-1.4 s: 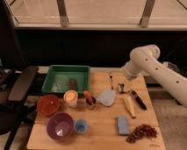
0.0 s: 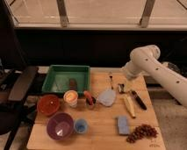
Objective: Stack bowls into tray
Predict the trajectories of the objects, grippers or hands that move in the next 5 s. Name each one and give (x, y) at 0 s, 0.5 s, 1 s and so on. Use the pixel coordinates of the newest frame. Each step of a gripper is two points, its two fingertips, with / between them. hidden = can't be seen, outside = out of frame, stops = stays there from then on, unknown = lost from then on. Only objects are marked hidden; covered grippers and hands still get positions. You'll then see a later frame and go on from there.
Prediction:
robot's right gripper: (124, 91)/(120, 73) (124, 91)/(120, 73) (124, 91)/(120, 73) (118, 87)/(109, 70) (101, 87)/(88, 72) (96, 88)/(82, 74) (94, 89)/(79, 76) (81, 93)/(63, 82) (73, 97)/(54, 87) (65, 104)/(44, 96) (64, 105)/(44, 97)

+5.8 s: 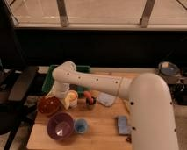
red bowl: (49, 105) (49, 105) (48, 104) (47, 101) (46, 100) (44, 105) (48, 115) (53, 122) (59, 127) (60, 128) (60, 128)
robot's right gripper: (66, 109)/(47, 100) (66, 110)/(49, 102) (59, 111)/(52, 108) (55, 109)/(54, 108) (56, 104)/(54, 103) (56, 112)/(55, 111) (62, 124)/(56, 121) (72, 135)/(53, 124) (75, 136)/(57, 124) stops

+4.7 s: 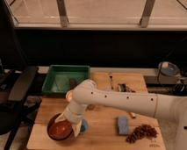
red bowl: (60, 128) (60, 128) (60, 128) (60, 128) (59, 127) (58, 123) (60, 111) (63, 91) (64, 77) (62, 74) (60, 70)
purple bowl: (60, 126) (60, 126) (60, 126) (60, 126) (59, 126) (58, 122) (59, 110) (63, 90) (63, 77) (61, 73) (59, 69)
robot's right gripper: (75, 136)/(57, 124) (75, 136)/(57, 124) (75, 138)/(57, 126) (73, 142)/(56, 129) (69, 142)/(60, 134) (64, 134)/(63, 133) (66, 126)/(64, 125) (70, 104)/(69, 103) (71, 85)/(70, 84) (69, 79)/(68, 79) (70, 79)/(69, 78)

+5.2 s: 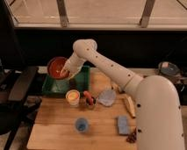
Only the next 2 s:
red bowl: (59, 69) (56, 70) (54, 73) (54, 80) (57, 82)
purple bowl: (59, 68) (56, 70) (53, 73) (54, 80) (56, 82)
robot's right gripper: (67, 79)/(66, 78) (64, 81)/(63, 80) (64, 85)/(56, 81) (67, 91)/(51, 82) (67, 92)/(51, 83)

